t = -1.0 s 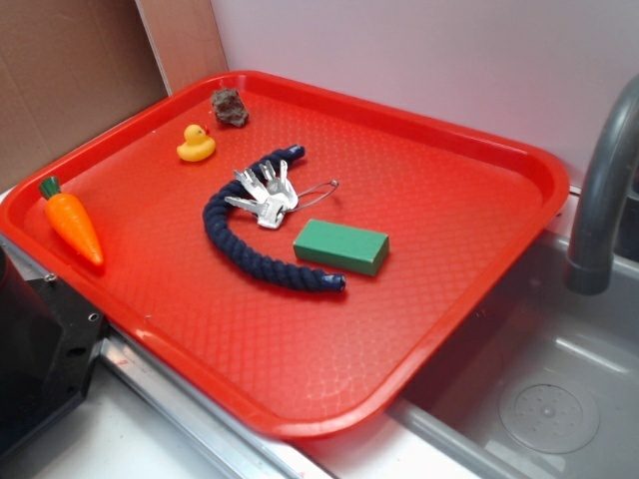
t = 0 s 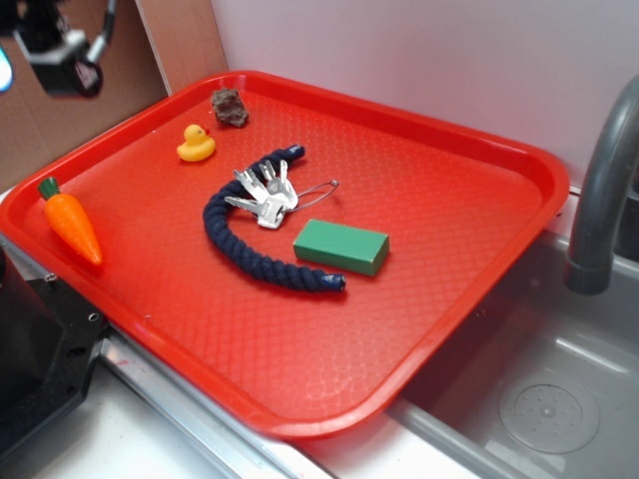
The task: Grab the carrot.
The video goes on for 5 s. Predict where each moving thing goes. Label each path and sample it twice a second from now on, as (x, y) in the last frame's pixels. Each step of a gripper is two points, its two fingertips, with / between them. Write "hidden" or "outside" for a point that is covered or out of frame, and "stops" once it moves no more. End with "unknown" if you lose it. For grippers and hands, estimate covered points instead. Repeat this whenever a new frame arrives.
orange toy carrot: (72, 222) (72, 222) (72, 222) (64, 223) (92, 193) (104, 191) (107, 198) (102, 195) (97, 192) (96, 174) (95, 157)
robot's right gripper: (7, 88)/(80, 91) outside/(74, 166) (12, 214)/(80, 208) (13, 214)/(80, 208) (68, 222)/(129, 222) (84, 208)/(116, 212) (97, 66)/(109, 70) (62, 72)/(90, 74) (56, 140)/(92, 154) (71, 156)/(93, 180) (78, 157)/(96, 193)

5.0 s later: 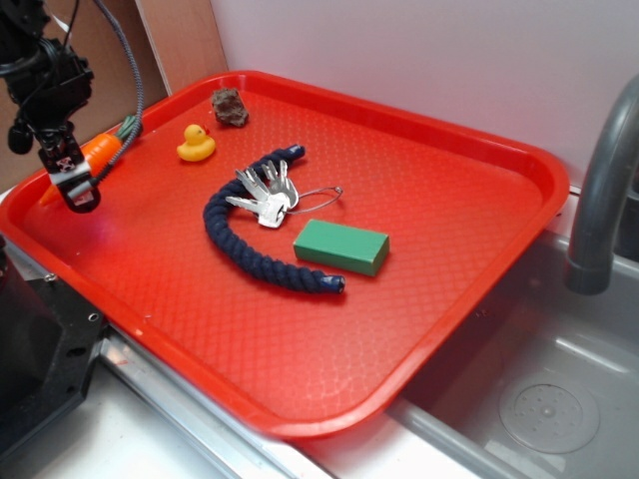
orange toy carrot: (95, 157) (95, 159) (92, 157) (120, 155) (167, 153) (169, 155) (168, 155) (168, 152) (168, 150) (152, 145) (120, 131)
yellow rubber duck: (197, 145) (197, 145) (197, 145) (199, 144) (202, 143) (202, 143) (202, 143) hidden hidden hidden (213, 140)
robot's right gripper: (78, 157)/(96, 193) (39, 118)/(66, 151) (42, 147)/(77, 174) (79, 160)/(112, 186) (119, 164)/(151, 191) (104, 168)/(151, 185) (92, 108)/(137, 125) (124, 129)/(189, 127) (152, 162)/(214, 161) (158, 175)/(204, 174) (113, 144)/(152, 149)

